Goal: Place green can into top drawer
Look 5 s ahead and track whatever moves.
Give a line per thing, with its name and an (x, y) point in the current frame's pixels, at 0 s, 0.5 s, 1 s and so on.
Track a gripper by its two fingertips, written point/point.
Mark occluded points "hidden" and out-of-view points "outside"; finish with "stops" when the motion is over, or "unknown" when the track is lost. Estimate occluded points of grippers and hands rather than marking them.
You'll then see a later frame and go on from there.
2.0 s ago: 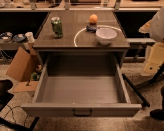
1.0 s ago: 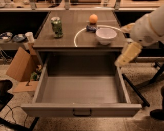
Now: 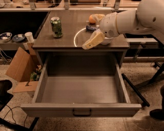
green can: (57, 27) (57, 27) (57, 27) (57, 27) (57, 27) (57, 27) (57, 27) (58, 26) (59, 25) (61, 24) (64, 25)
robot gripper: (84, 47)/(92, 16) (78, 42)/(89, 14) (73, 38)/(86, 12) (65, 33)/(80, 12) (58, 29)/(74, 10) (53, 27)/(69, 10) (51, 26)/(66, 13) (52, 25)/(63, 15) (53, 24)/(60, 17) (54, 23)/(62, 16) (57, 24)/(65, 16)

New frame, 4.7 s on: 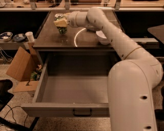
green can: (61, 24) (65, 26) (70, 29) (72, 51) (70, 65) (69, 68) stops
robot gripper: (55, 23)/(62, 15) (58, 25)/(67, 17) (62, 28)/(71, 18) (65, 51)/(75, 41) (64, 66)/(72, 57) (63, 69)/(73, 61) (63, 69)/(73, 63) (63, 69)/(73, 63) (64, 69)/(73, 62) (65, 68)/(74, 60) (65, 70)/(77, 57)

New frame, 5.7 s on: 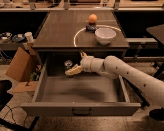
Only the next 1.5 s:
robot gripper: (66, 73)/(81, 52) (68, 72)/(78, 58) (70, 71)/(75, 65) (71, 71)/(72, 69)

